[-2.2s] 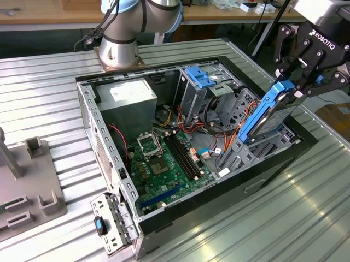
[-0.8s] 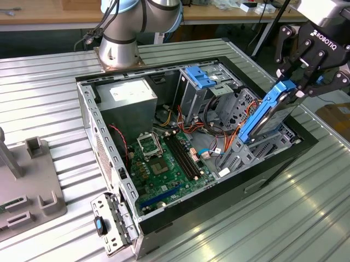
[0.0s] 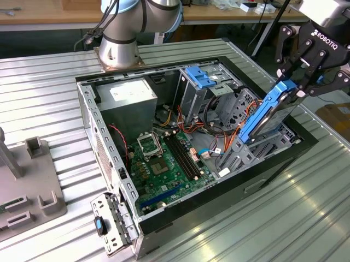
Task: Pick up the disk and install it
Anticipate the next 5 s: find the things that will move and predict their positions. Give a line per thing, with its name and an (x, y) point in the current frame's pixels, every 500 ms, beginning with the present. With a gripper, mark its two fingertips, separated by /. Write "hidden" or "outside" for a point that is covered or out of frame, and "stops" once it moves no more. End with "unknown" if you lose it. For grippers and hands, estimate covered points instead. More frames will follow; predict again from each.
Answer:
hard disk in blue caddy: (271, 112) (272, 113) (272, 113) (272, 114) (271, 114) (271, 115) (269, 118) (266, 122) (264, 126) (261, 130) (260, 133)
gripper: (280, 88)/(290, 98) (279, 88)/(290, 98) (279, 88)/(290, 98) (278, 90)/(289, 100) (278, 90)/(288, 100) (278, 91)/(288, 101) (276, 94)/(285, 105) (273, 100)/(282, 110) (270, 105)/(279, 115) (268, 112)/(277, 123) (266, 118)/(275, 129)

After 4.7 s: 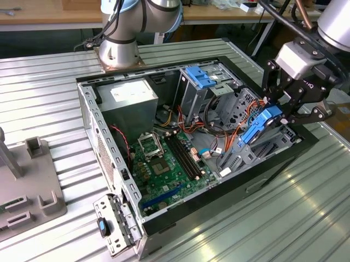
hard disk in blue caddy: (261, 132) (260, 134) (259, 135) (259, 135) (257, 139) (250, 149) stops
gripper: (267, 115)/(276, 126) (265, 120)/(274, 130) (265, 120)/(274, 130) (264, 118)/(275, 131) (263, 117)/(277, 133) (262, 115)/(278, 133) (262, 115)/(278, 133) (262, 116)/(278, 133) (263, 115)/(278, 133) (265, 116)/(280, 134) (260, 117)/(274, 134)

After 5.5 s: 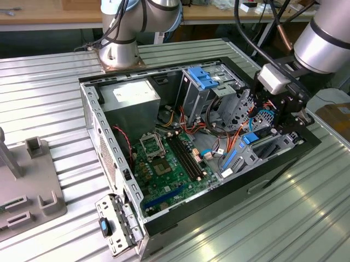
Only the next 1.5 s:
gripper: (255, 117)/(268, 133) (253, 118)/(266, 135) (256, 124)/(261, 131) (258, 127)/(259, 127)

